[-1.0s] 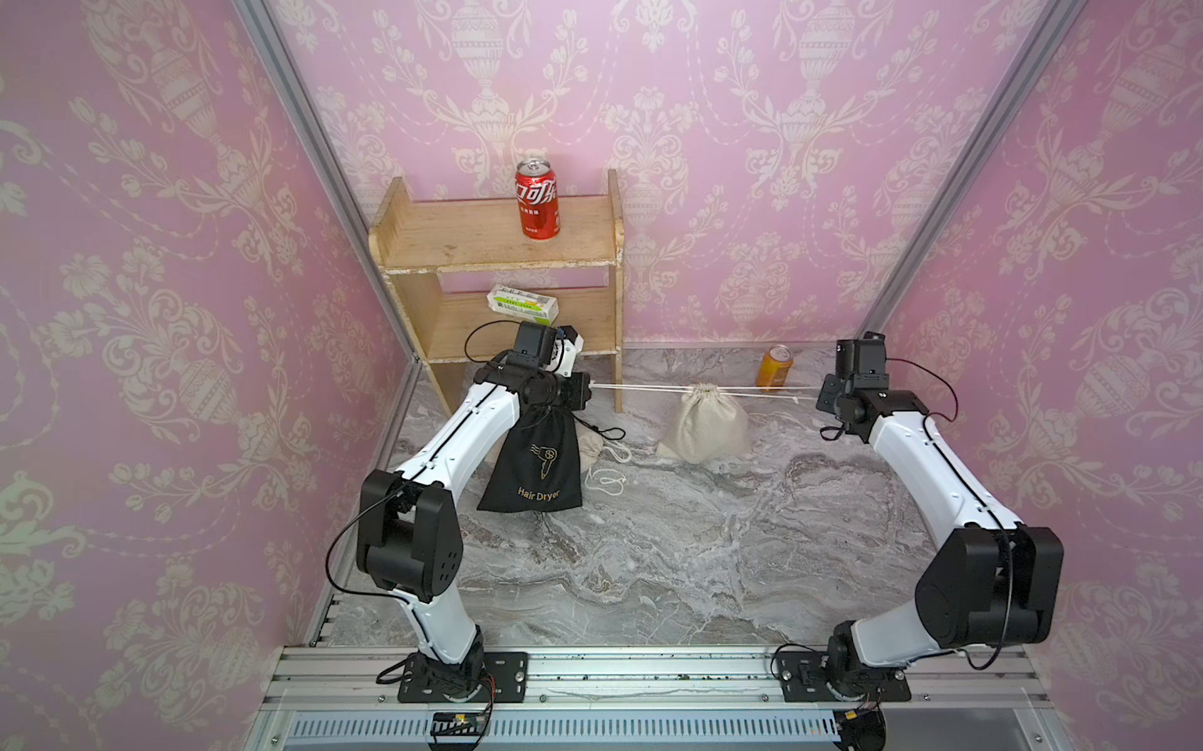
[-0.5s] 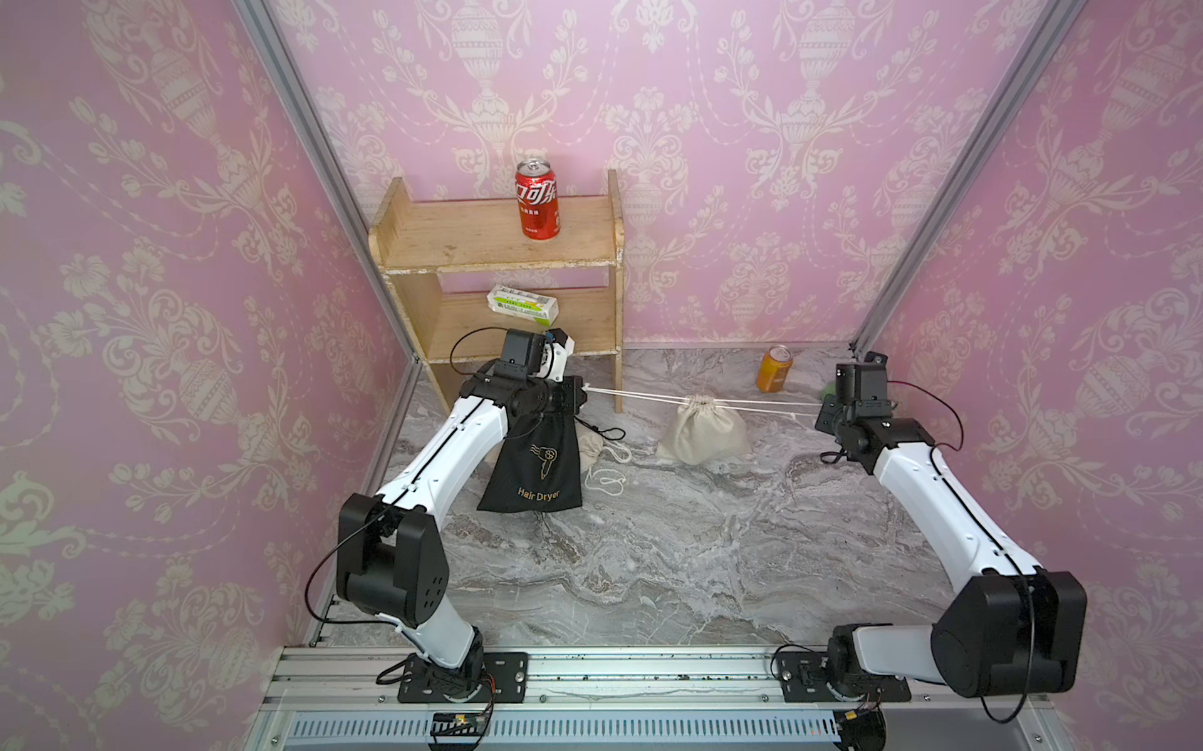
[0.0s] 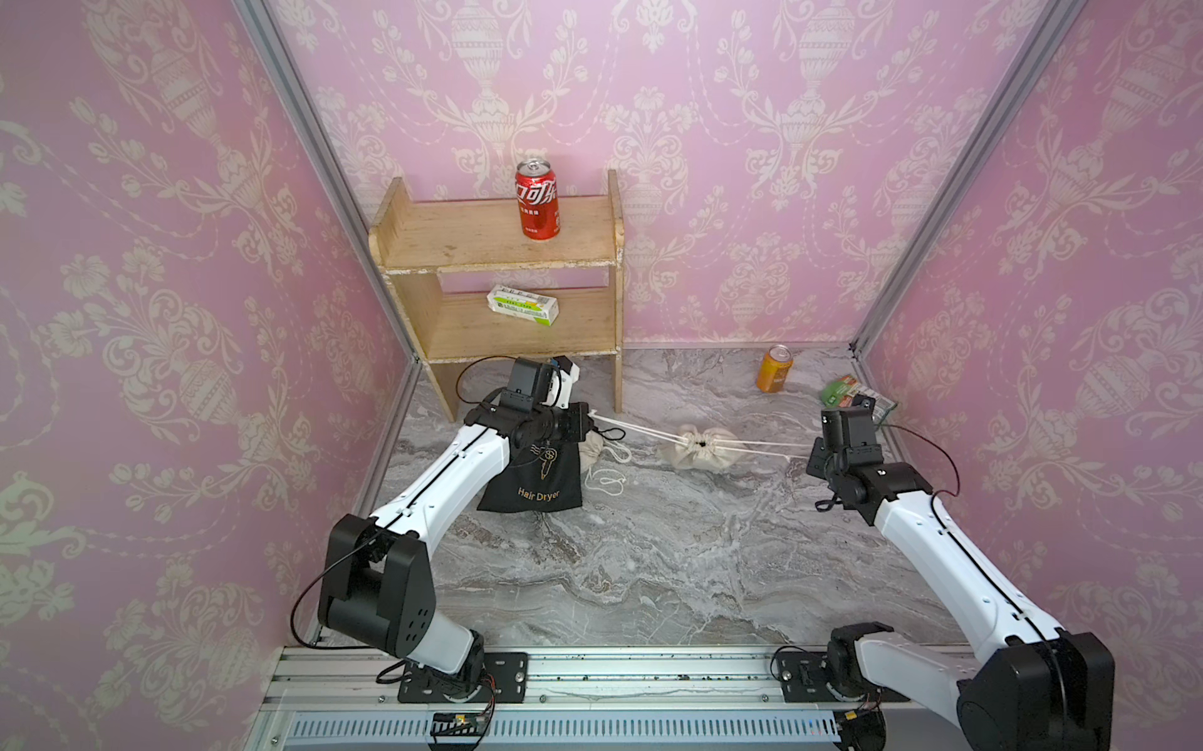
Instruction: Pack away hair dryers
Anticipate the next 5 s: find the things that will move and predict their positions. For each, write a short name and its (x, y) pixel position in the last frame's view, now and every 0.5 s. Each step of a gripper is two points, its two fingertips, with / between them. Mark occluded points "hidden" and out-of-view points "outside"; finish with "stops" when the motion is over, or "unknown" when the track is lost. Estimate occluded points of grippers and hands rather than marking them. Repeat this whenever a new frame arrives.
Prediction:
robot's left gripper: (591, 424)/(592, 424) (600, 430)/(600, 430) (603, 441)/(607, 441) (586, 438)/(626, 441) (571, 411)/(615, 422) (527, 413)/(575, 419) (427, 453)/(481, 439) (415, 480)/(463, 461) (473, 460)/(516, 455) (465, 448)/(510, 445) (462, 453)/(506, 449)
robot's right gripper: (839, 454)/(840, 454) (826, 466)/(827, 466) (809, 474)/(809, 474) (758, 442)/(805, 451) (751, 408)/(798, 413) (745, 440)/(791, 441) (778, 444)/(831, 447) (794, 462)/(846, 474) (793, 455)/(844, 467) (783, 457)/(833, 462) (765, 454)/(811, 454)

